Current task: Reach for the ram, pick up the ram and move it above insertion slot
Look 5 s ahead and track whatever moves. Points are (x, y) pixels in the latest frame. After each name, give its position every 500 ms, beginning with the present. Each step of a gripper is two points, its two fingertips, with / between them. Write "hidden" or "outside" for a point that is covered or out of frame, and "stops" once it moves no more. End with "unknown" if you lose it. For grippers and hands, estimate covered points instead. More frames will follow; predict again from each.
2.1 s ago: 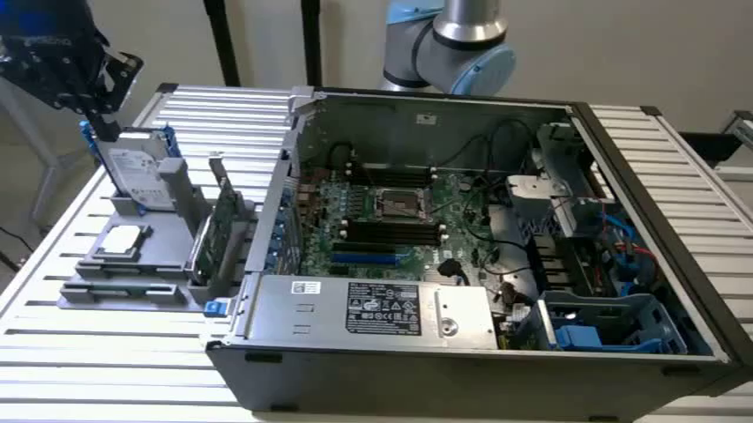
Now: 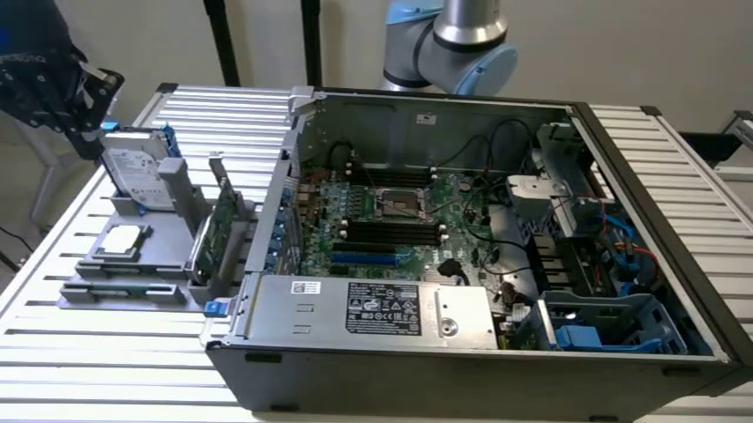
gripper: (101, 151)/(101, 151) (91, 168)/(91, 168) (84, 184)/(83, 184) (83, 185)/(82, 185) (83, 187)/(82, 187) (83, 188)/(82, 188) stops

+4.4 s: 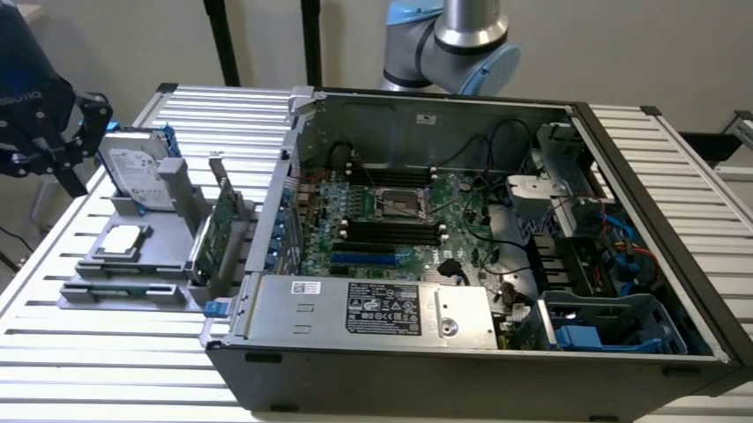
gripper: (83, 193)/(82, 193) (83, 193)/(82, 194) (82, 194)/(82, 195) (82, 195)/(82, 195) (83, 196)/(83, 196) (83, 196)/(83, 196) (83, 196)/(83, 197) (85, 198)/(85, 198) (87, 200)/(87, 201) (89, 203)/(89, 204) (91, 206)/(91, 206)

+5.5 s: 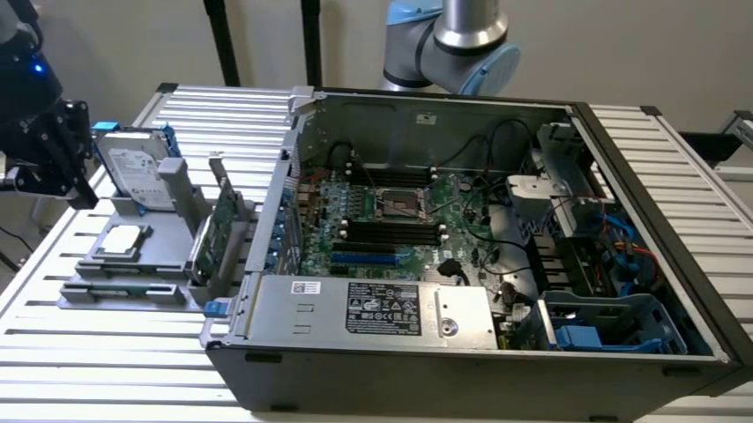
gripper: (92, 207)/(91, 208) (90, 207)/(89, 208) (94, 201)/(85, 218) (98, 204)/(86, 227) (100, 212)/(88, 235) (100, 221)/(88, 244) (101, 230)/(89, 254) (104, 236)/(92, 260) (107, 241)/(96, 265) (110, 246)/(99, 270) (113, 251)/(102, 275)

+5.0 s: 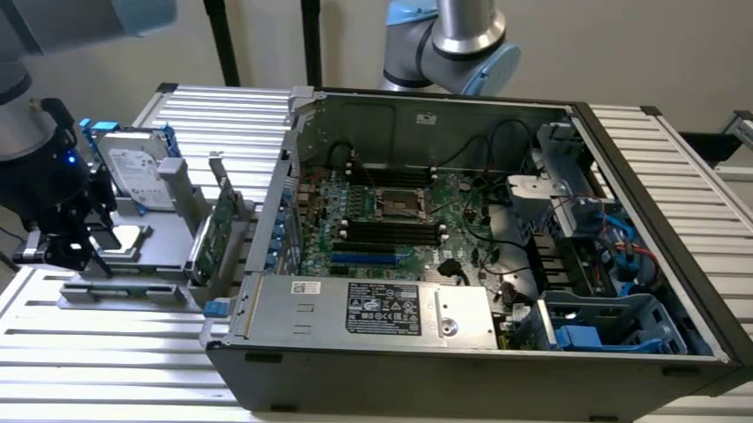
gripper: (113, 251)/(102, 275) (116, 257)/(106, 280) (119, 262)/(109, 285) (121, 267)/(111, 290) (124, 271)/(114, 295) (126, 276)/(117, 299) (129, 280)/(120, 303) stops

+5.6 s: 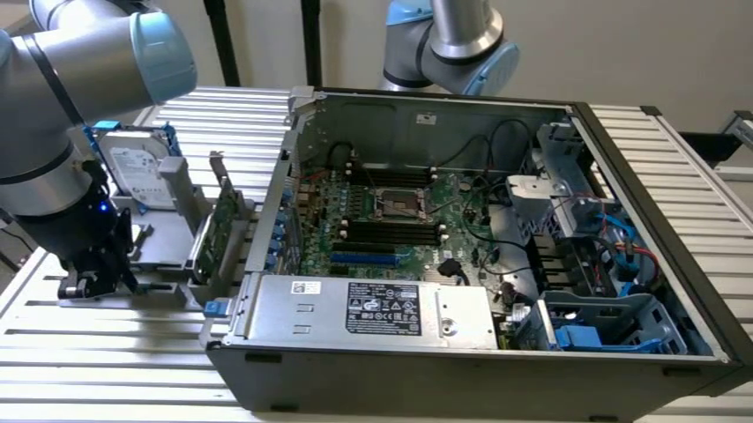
green RAM stick: (121, 288) (121, 287) (121, 287) (120, 286) (119, 285) (118, 283) (112, 274) (106, 266) (100, 257) (96, 246) (101, 233)
gripper: (129, 290)/(127, 296) (129, 292)/(128, 294) (129, 292)/(128, 294) (129, 292)/(128, 294) (128, 291)/(127, 293) (127, 289)/(126, 291) (124, 284)/(123, 287) (115, 272)/(114, 275) (108, 261)/(107, 264) (104, 249)/(102, 252) (108, 237)/(106, 239)

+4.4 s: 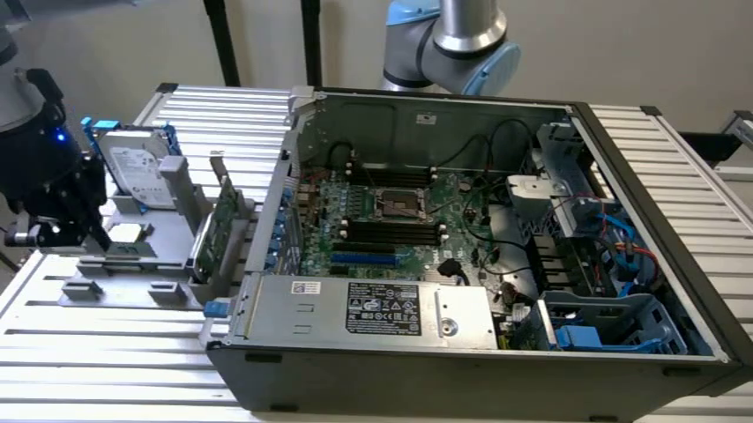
green RAM stick: (96, 248) (99, 236) (106, 223) (120, 207) (135, 191) (152, 179) (169, 167) (191, 161) (217, 161) (239, 160) (261, 160)
gripper: (104, 252)/(103, 254) (106, 239)/(105, 242) (119, 226)/(117, 229) (134, 212)/(133, 214) (149, 195)/(148, 198) (165, 178)/(164, 181) (186, 165)/(185, 168) (212, 161)/(211, 164) (238, 160)/(237, 162) (263, 160)/(262, 162) (287, 160)/(287, 163)

